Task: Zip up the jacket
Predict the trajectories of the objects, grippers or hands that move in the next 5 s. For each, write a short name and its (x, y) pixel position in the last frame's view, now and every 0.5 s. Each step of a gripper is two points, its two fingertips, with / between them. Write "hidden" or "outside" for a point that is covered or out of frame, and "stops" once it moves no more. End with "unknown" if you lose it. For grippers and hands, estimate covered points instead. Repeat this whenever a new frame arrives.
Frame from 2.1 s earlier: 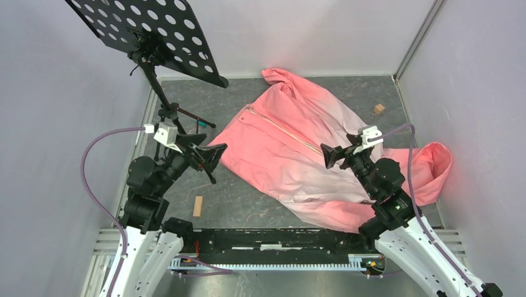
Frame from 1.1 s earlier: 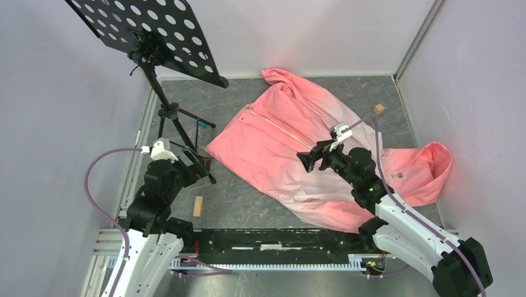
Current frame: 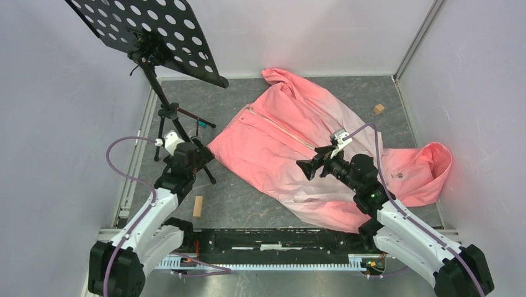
black music stand: (153, 72) (152, 71) (152, 69) (153, 66) (153, 64) (154, 63) stops
robot's left gripper: (190, 162)/(207, 149) (189, 160)/(207, 146) (190, 157)/(207, 143) (191, 156)/(208, 143) (191, 153)/(208, 140) (191, 150)/(209, 138) (185, 151)/(203, 137) (163, 160)/(177, 141) (167, 153)/(176, 133) (168, 147)/(175, 128) (173, 143)/(181, 125)

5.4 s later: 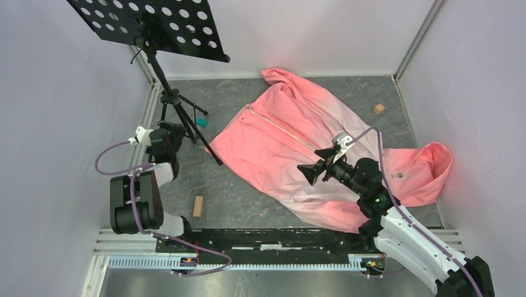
black music stand: (156, 61) (158, 59) (162, 58) (168, 57) stops
robot's left gripper: (171, 142)/(180, 125) (170, 138)/(179, 121) (168, 129)/(178, 112) (167, 120)/(178, 104) (164, 118)/(176, 103) (165, 148)/(175, 129) (187, 157)/(202, 140) (225, 147)/(242, 139) (232, 138)/(245, 126) (237, 136)/(247, 121) (239, 131)/(246, 121)
robot's right gripper: (298, 165)/(314, 151) (298, 165)/(314, 152) (298, 166)/(315, 153) (298, 166)/(315, 154) (297, 165)/(314, 153) (291, 158)/(307, 147) (259, 130)/(274, 124) (256, 129)/(268, 120) (258, 127)/(260, 126) (257, 129)/(257, 129) (257, 140)/(257, 140)

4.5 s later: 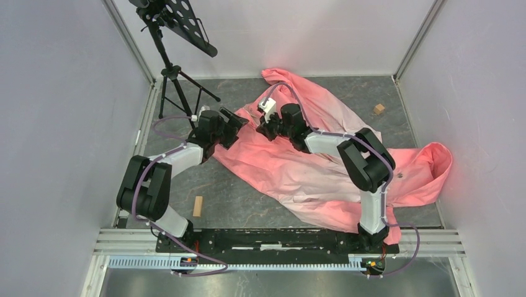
robot's left gripper: (238, 136)/(247, 121) (240, 131)/(245, 121) (240, 137)/(240, 137) (240, 140)/(240, 140) (238, 141)/(238, 141) (228, 147)/(235, 139) (227, 141)/(234, 134) (238, 138)/(240, 134) (238, 141)/(240, 137) (237, 139)/(239, 136) (239, 137)/(239, 135)
robot's right gripper: (257, 129)/(257, 129) (257, 140)/(257, 140) (253, 147)/(260, 137) (242, 139)/(248, 131) (242, 140)/(242, 139) stops

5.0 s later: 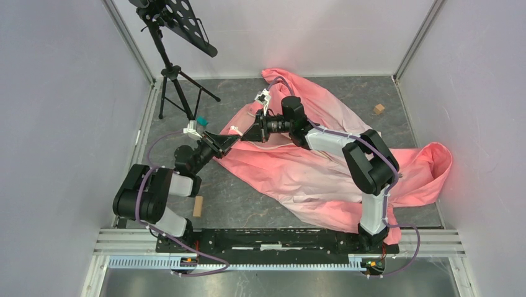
robot's left gripper: (239, 137)/(239, 135) (239, 136)/(239, 134) (237, 141)/(237, 141) (235, 148)/(235, 148) (237, 151)/(237, 151) (238, 153)/(238, 153) (238, 153)/(238, 153) (238, 151)/(238, 151) (240, 148)/(240, 147) (244, 148)/(244, 148) (250, 150)/(250, 150)
robot's right gripper: (241, 138)/(241, 138) (241, 139)/(241, 139) (244, 138)/(248, 132) (242, 100)/(250, 90) (250, 110)/(256, 104) (252, 110)/(256, 106) (251, 113)/(256, 108) (254, 109)/(254, 109) (255, 110)/(255, 110) (255, 134)/(255, 134) (259, 135)/(259, 135)

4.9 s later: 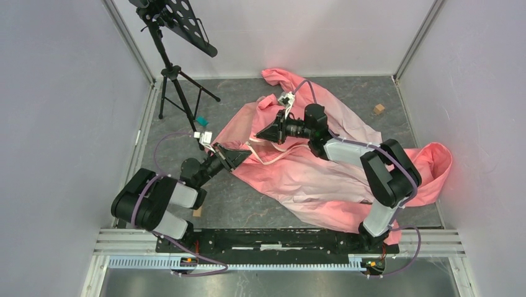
robot's left gripper: (251, 150)/(251, 150) (250, 150)/(250, 150) (250, 150)/(250, 151) (251, 151)/(251, 152) (251, 152)/(251, 152) (251, 152)/(251, 152) (251, 153)/(252, 153) (252, 152)/(252, 153) (252, 152)/(253, 152) (246, 151)/(249, 152) (225, 154)/(233, 149)
robot's right gripper: (258, 135)/(258, 135) (264, 135)/(264, 135) (261, 139)/(261, 139) (260, 140)/(260, 140) (260, 140)/(260, 140) (259, 142)/(259, 142) (258, 141)/(258, 141) (257, 141)/(257, 141) (251, 136)/(251, 136) (248, 134)/(248, 134) (246, 129)/(246, 129)

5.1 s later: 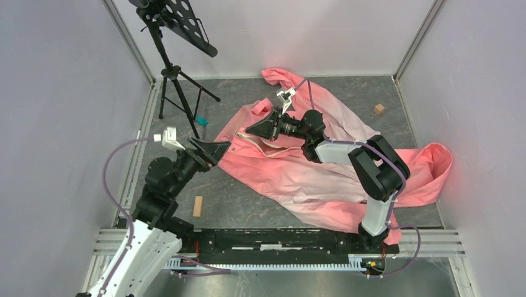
robot's left gripper: (220, 148)/(230, 142) (227, 129)/(242, 132) (233, 133)/(245, 137) (236, 133)/(245, 136) (237, 133)/(243, 135) (235, 133)/(240, 134) (232, 132)/(241, 134) (237, 123)/(245, 124) (239, 129)/(246, 129) (240, 131)/(244, 131) (242, 132)/(242, 132)

